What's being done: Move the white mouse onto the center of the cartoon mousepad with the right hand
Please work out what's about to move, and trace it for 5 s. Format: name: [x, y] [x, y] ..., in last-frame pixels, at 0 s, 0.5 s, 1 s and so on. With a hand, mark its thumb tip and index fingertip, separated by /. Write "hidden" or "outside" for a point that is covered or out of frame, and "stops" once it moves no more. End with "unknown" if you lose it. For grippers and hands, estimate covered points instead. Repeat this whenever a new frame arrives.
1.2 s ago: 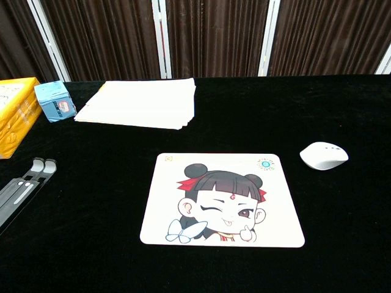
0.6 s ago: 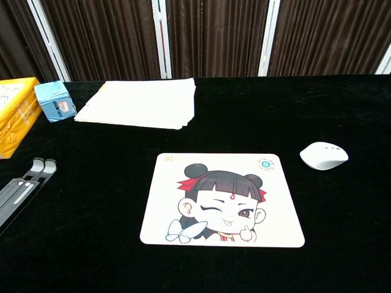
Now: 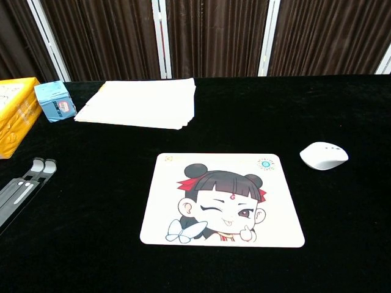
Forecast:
white computer mouse: [324, 156] [324, 156] [324, 156] [324, 156] [320, 153] [295, 148] [253, 153] [230, 172] [220, 196] [221, 192] [220, 189]
right robot hand: outside [367, 173]/[344, 130] [345, 167]/[328, 133] [337, 169]/[322, 138] [326, 168]/[314, 139] [302, 163]/[287, 133] [265, 166]/[240, 140] [244, 181]/[212, 160] [236, 201]/[199, 185] [237, 195]/[200, 181] [244, 189]/[199, 166]

